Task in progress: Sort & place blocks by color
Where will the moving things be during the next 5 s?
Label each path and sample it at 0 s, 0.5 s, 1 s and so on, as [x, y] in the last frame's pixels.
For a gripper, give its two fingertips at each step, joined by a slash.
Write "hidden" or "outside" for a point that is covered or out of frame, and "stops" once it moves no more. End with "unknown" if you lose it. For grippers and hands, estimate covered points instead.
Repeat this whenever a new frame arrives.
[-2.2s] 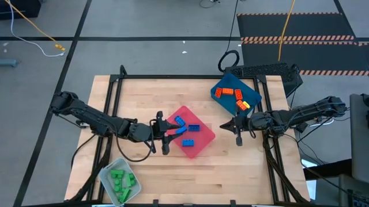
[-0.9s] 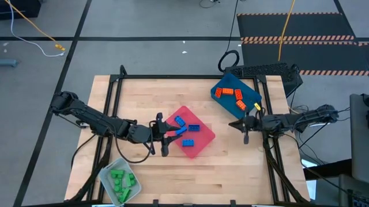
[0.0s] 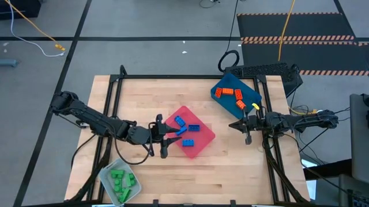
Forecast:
robot's left gripper: [181, 131]/[182, 138] [181, 133]/[182, 140] [181, 130]/[182, 136] [182, 123]/[183, 126] [167, 123]/[167, 123] [151, 121]/[151, 121] [151, 124]/[151, 124] [149, 124]/[149, 124] [143, 121]/[143, 121] [145, 123]/[145, 123] [145, 119]/[145, 119]

